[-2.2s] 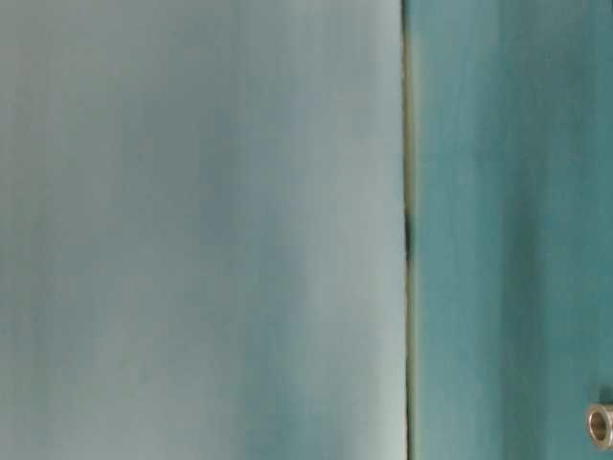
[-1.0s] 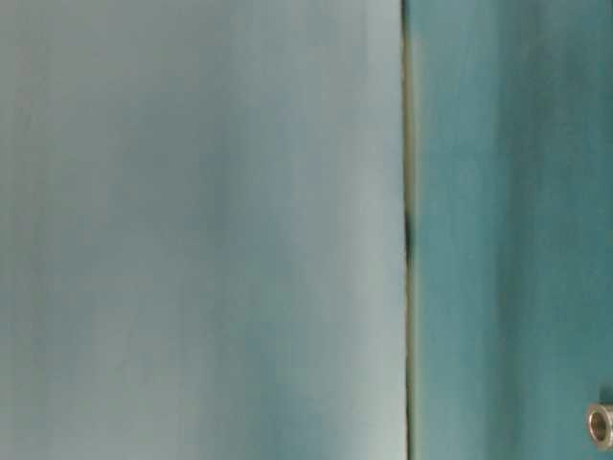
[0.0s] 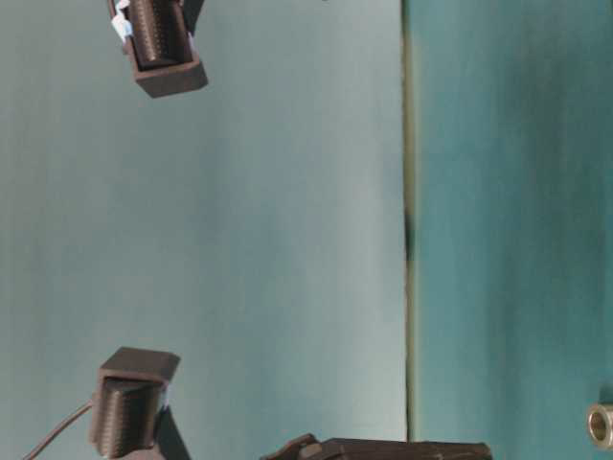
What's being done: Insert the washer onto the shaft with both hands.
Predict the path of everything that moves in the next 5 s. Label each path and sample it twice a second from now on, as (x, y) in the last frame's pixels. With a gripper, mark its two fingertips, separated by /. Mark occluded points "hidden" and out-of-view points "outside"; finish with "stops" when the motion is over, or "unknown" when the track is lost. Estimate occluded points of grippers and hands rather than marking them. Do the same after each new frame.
left gripper: (489, 451)/(492, 458) (524, 440)/(529, 452) (535, 438)/(539, 451) (541, 433)/(556, 452) (529, 426)/(582, 458) (547, 431)/(597, 458) (578, 422)/(611, 455) (583, 411)/(611, 441) (589, 412)/(611, 441) stops
right gripper: outside outside outside (550, 0)/(564, 0) (567, 0)/(604, 0) (577, 1)/(611, 0) (586, 2)/(611, 0) (597, 6)/(611, 0) stops

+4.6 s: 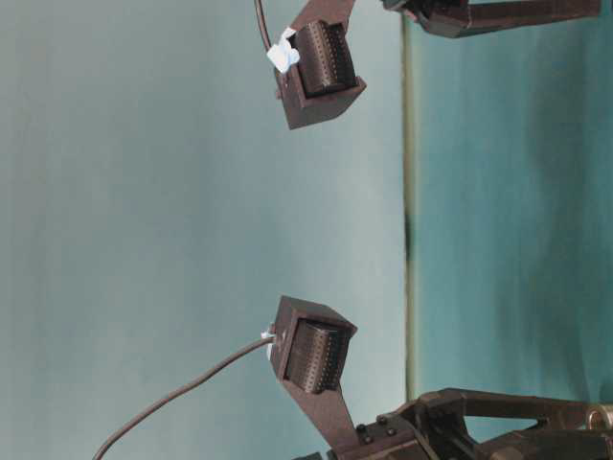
left gripper: (593, 414)/(611, 443) (593, 414)/(611, 443) (592, 413)/(611, 442) (592, 413)/(611, 441) (592, 413)/(611, 441) (595, 411)/(611, 437) (603, 413)/(611, 434) (607, 415)/(611, 435) (607, 415)/(611, 435) (607, 415)/(611, 435) (597, 409)/(608, 428)

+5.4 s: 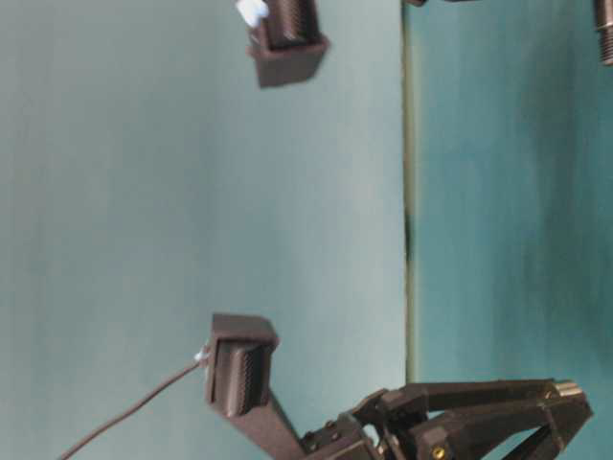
metal ring washer: (566, 402) (525, 374) (478, 347) (432, 320) (446, 300) (460, 273) (452, 244) (452, 234) (461, 229) (470, 216) (487, 198)
threaded metal shaft: (605, 13) (585, 31) (548, 53) (511, 76) (525, 97) (534, 108) (523, 124) (518, 155) (507, 161) (501, 164) (501, 163)
left gripper: (559, 389)/(589, 403) (516, 361)/(545, 374) (473, 338)/(493, 342) (431, 314)/(443, 310) (443, 295)/(456, 291) (458, 268)/(468, 261) (450, 237)/(459, 228) (450, 227)/(458, 218) (460, 222)/(468, 213) (469, 210)/(477, 200) (486, 190)/(494, 178)
right gripper: (596, 0)/(611, 0) (586, 0)/(607, 0) (561, 21)/(578, 18) (536, 42)/(550, 36) (553, 64)/(568, 56) (562, 74)/(577, 69) (554, 92)/(569, 87) (548, 124)/(565, 119) (538, 130)/(554, 125) (533, 133)/(549, 128) (533, 133)/(549, 128)

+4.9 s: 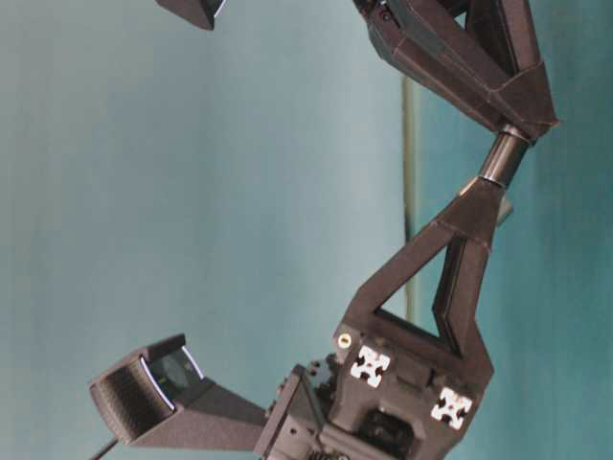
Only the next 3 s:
metal ring washer: (486, 201) (494, 185) (500, 172) (508, 154) (516, 145) stops
left gripper: (485, 194)/(493, 182) (491, 177)/(499, 165) (497, 164)/(505, 152) (505, 145)/(514, 133) (513, 136)/(523, 124) (517, 138)/(538, 127) (515, 139)/(550, 128)

